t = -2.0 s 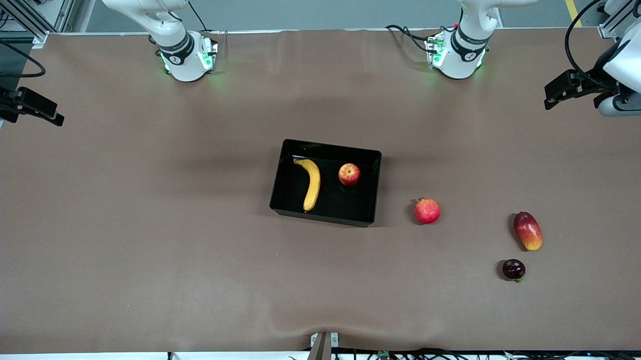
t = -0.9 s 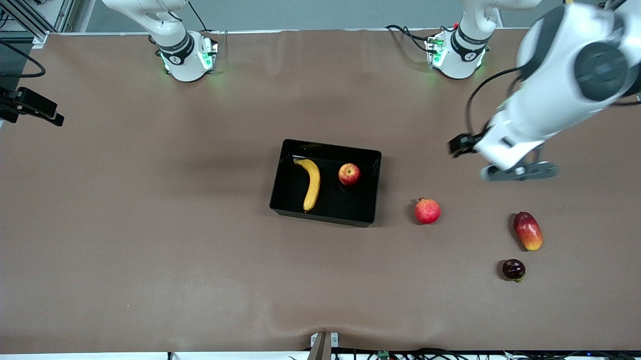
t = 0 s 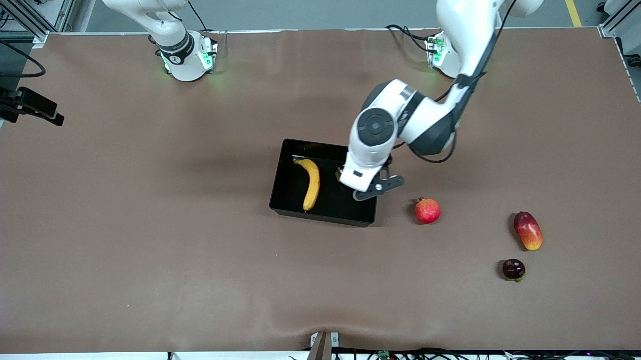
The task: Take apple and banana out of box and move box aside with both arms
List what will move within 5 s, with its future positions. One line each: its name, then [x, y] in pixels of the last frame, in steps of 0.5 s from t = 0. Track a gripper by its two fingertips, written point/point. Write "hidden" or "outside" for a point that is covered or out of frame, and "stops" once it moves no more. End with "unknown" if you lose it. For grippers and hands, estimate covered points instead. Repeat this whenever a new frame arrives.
red-yellow apple: [350, 174] hidden [350, 174] [350, 175] [364, 181] [415, 194] [466, 197] [474, 196] [482, 195] stops
robot's left gripper: [348, 178]/[376, 168] [340, 179]/[365, 170] [336, 178]/[361, 169] [342, 178]/[361, 172] [340, 186]/[361, 179] [405, 197]/[428, 186] [474, 208]/[496, 199] [486, 201]/[506, 194] [479, 198]/[499, 191] [476, 202]/[503, 195] [445, 194]/[476, 188]

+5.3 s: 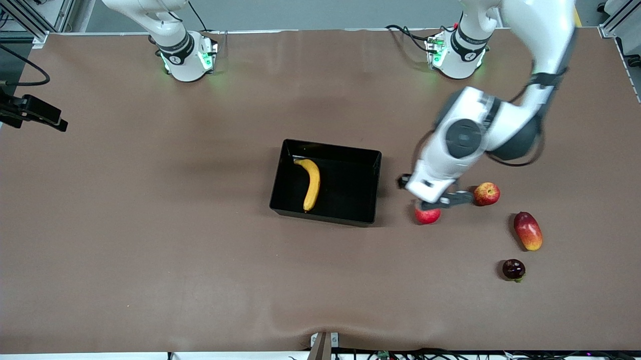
yellow banana: [311, 183] [311, 183] [311, 183] [311, 183] [310, 184] [307, 186] [306, 190] [307, 195] [373, 212] [439, 228] [486, 243]
robot's left gripper: [407, 187]/[437, 181] [341, 183]/[369, 176] [313, 187]/[340, 181] [303, 190]/[329, 185] [301, 189]/[327, 184] [302, 188]/[317, 185] [300, 191]/[311, 190] [306, 198]/[318, 196] [394, 214]/[408, 212] [454, 230]/[467, 230] [488, 246]/[500, 247]
robot's right gripper: [22, 124]/[64, 127] [24, 125]/[65, 128] [57, 147]/[98, 147] [104, 180]/[141, 178] [139, 196]/[171, 195] [165, 203]/[194, 203] [193, 196]/[220, 197] [229, 184]/[256, 186] [233, 185]/[260, 186] [262, 186]/[289, 184] [266, 194]/[291, 193]

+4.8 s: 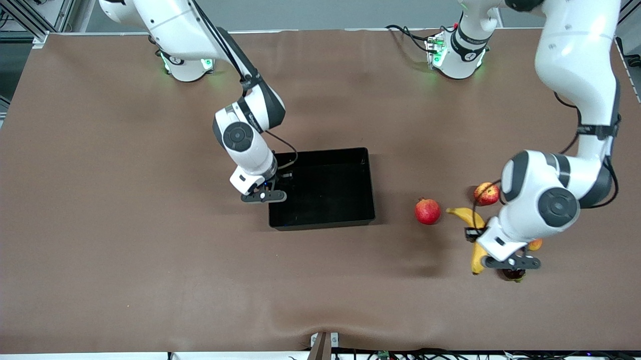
black box: [322, 189] [323, 189] [303, 197] [253, 216] [167, 215] [134, 212] [130, 214] stops
robot's left gripper: [473, 240]/[485, 240] [479, 248]/[490, 249] [472, 250]/[491, 250] [492, 240]/[525, 241] [540, 202]/[581, 201] [558, 149]/[602, 148] [536, 128]/[579, 126] [539, 120]/[582, 117] stops
robot's right gripper: [265, 190]/[291, 188] [271, 192]/[285, 192] [269, 197]/[270, 197] [210, 209]/[211, 210] [120, 215]/[121, 215] [90, 211]/[91, 211] [87, 215]/[88, 215] [72, 220]/[87, 221] [55, 212]/[86, 210] [54, 168]/[89, 169] [39, 138]/[75, 142]

